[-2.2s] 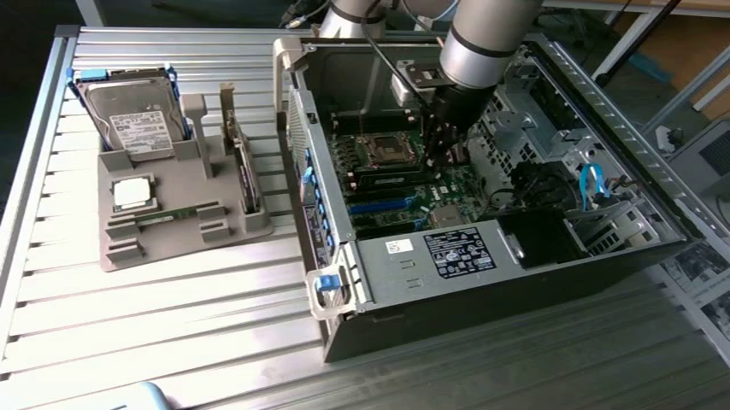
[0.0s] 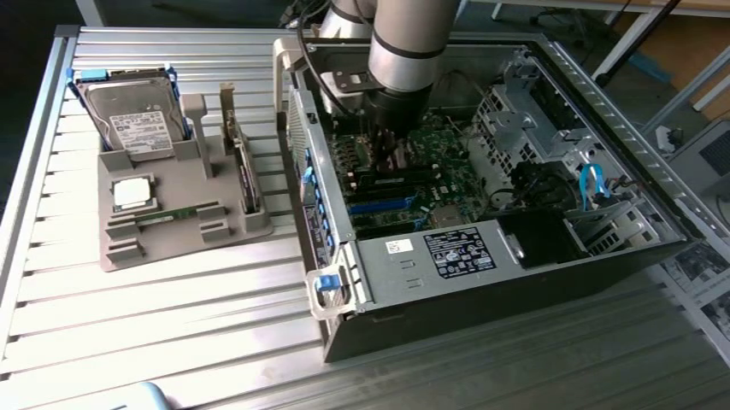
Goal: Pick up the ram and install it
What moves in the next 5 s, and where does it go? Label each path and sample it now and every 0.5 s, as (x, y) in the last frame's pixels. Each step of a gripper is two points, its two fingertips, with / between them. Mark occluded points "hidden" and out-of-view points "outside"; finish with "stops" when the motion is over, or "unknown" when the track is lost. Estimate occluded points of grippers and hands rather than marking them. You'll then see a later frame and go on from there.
gripper: (376, 175)/(377, 175) (373, 173)/(373, 173) (370, 173)/(370, 173) (368, 174)/(368, 174) (366, 175)/(366, 175) (364, 176)/(364, 176) (362, 176)/(363, 177) (362, 177)/(362, 178) (362, 178)/(362, 178) (363, 174)/(363, 174) (365, 166)/(365, 166)

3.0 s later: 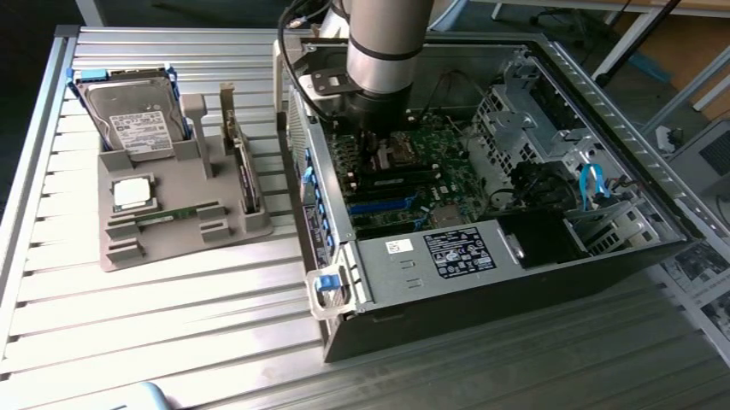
gripper: (362, 176)/(363, 177) (362, 177)/(362, 178) (362, 178)/(362, 178) (363, 174)/(363, 174) (365, 166)/(365, 166) (368, 160)/(368, 160) (378, 159)/(378, 159) (387, 159)/(387, 159) (397, 160)/(397, 160) (405, 159)/(405, 160) (413, 160)/(413, 160)

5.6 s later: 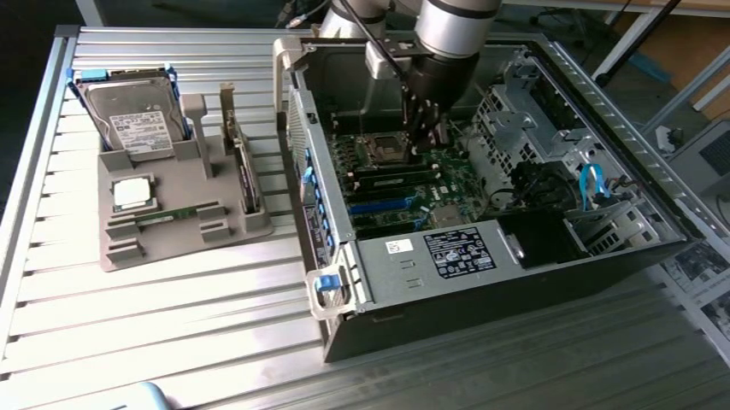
gripper: (411, 160)/(411, 161) (414, 160)/(414, 160) (420, 158)/(420, 159) (426, 157)/(426, 158) (429, 156)/(429, 156) (429, 154)/(429, 154) (432, 153)/(432, 153) (435, 151)/(436, 152) (439, 149)/(439, 150) (442, 147)/(442, 148) (445, 146)/(445, 146)

